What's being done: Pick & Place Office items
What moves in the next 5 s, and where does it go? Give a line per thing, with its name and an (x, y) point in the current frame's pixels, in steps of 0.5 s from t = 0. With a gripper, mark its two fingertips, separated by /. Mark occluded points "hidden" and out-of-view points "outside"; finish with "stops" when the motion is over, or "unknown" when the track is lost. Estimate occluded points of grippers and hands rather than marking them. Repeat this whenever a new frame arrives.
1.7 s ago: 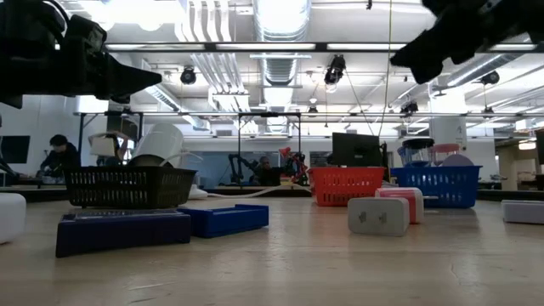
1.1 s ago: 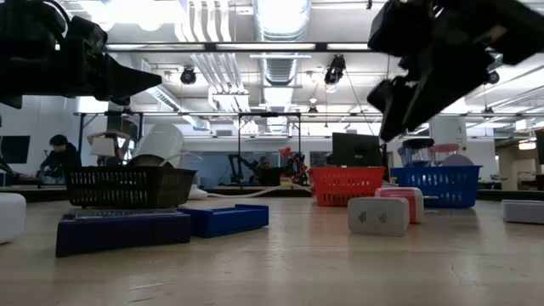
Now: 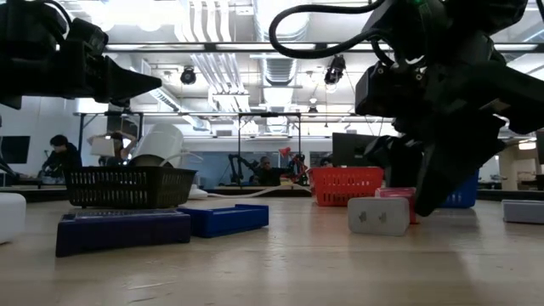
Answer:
pink and white charger plug: (399, 205) (395, 205) (388, 196) (366, 51) hidden hidden (434, 20) (434, 23) (431, 33) (428, 39) (428, 40)
robot's right gripper: (419, 208)/(392, 214) (403, 198)/(384, 202) (391, 189)/(378, 191) (369, 46)/(358, 57) outside outside (433, 11)/(426, 21) (433, 24)/(427, 32) (431, 32)/(425, 40) (429, 36)/(424, 43) (429, 37)/(423, 45)

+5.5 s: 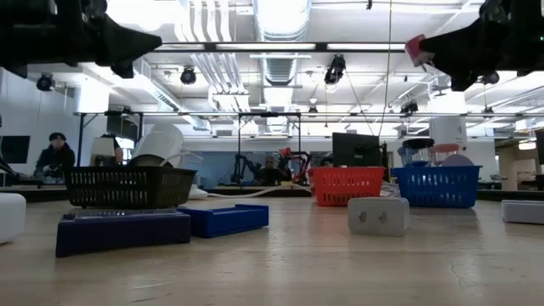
pink and white charger plug: (419, 50) (345, 54) (271, 58) (199, 81) (164, 114) (161, 140) (154, 159) hidden hidden hidden hidden
robot's right gripper: (420, 47)/(416, 55) (377, 38)/(376, 45) (280, 41)/(281, 46) (194, 70)/(196, 75) (161, 104)/(166, 108) (160, 131)/(165, 135) (155, 146)/(161, 149) (153, 128)/(162, 135) outside outside outside

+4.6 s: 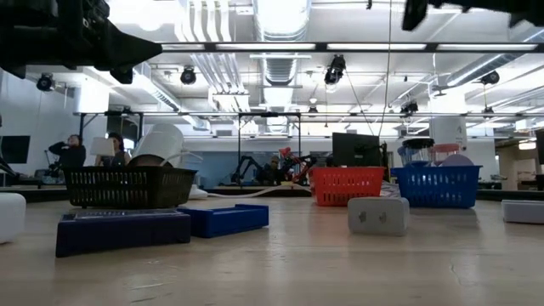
robot's left gripper: (162, 49)/(161, 48) (162, 49)/(161, 49) (162, 51)/(161, 51) (162, 51)/(161, 51) (161, 47)/(161, 47) (157, 17)/(157, 17) (115, 30)/(115, 30) outside outside outside outside
robot's right gripper: outside outside (421, 33)/(421, 33) (420, 36)/(420, 36) (420, 36)/(420, 36) (412, 53)/(412, 53) (412, 53)/(412, 53) (413, 44)/(413, 44) (415, 33)/(415, 33) (414, 37)/(414, 37) (413, 41)/(413, 41)

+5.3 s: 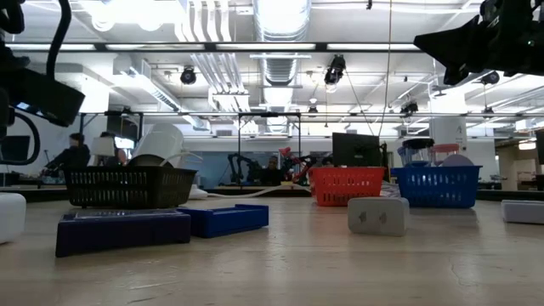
robot's left gripper: outside outside (120, 87)/(119, 72) outside outside outside outside outside outside outside outside
robot's right gripper: (413, 42)/(413, 42) (413, 44)/(413, 44) (413, 44)/(413, 44) (413, 43)/(413, 43) (421, 24)/(421, 24) outside/(410, 2) outside outside outside outside outside

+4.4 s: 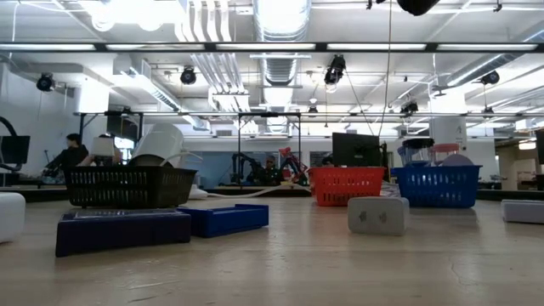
hourglass with blue caps: hidden hidden hidden hidden hidden hidden hidden hidden hidden (384, 3) (411, 39)
robot's left gripper: outside outside outside outside outside outside outside outside outside (157, 26)/(156, 26) (152, 51)/(152, 50)
robot's right gripper: outside outside outside outside outside outside outside outside outside outside (440, 29)/(439, 41)

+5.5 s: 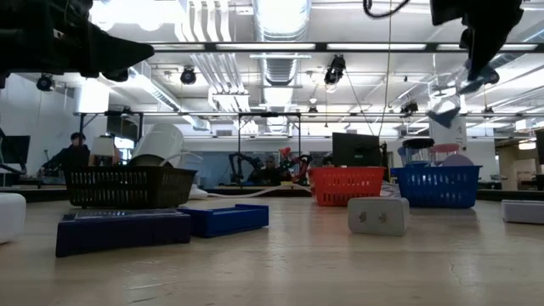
hourglass with blue caps: (456, 99) (469, 130) (461, 142) (454, 154) (454, 157) stops
robot's left gripper: (152, 50)/(152, 49) (153, 50)/(152, 50) (152, 52)/(152, 51) (152, 54)/(152, 53) (152, 56)/(152, 55) (152, 56)/(152, 55) (152, 56)/(152, 55) (156, 57)/(155, 56) (157, 58)/(156, 58) (154, 64)/(154, 64) (154, 65)/(154, 65)
robot's right gripper: (477, 71)/(473, 78) (488, 107)/(481, 110) (474, 117)/(468, 118) (470, 133)/(464, 135) (466, 141)/(459, 143) (468, 147)/(461, 149) (459, 117)/(452, 122) (419, 20)/(415, 34) (425, 28)/(425, 28) (433, 33)/(433, 33) (438, 29)/(438, 29)

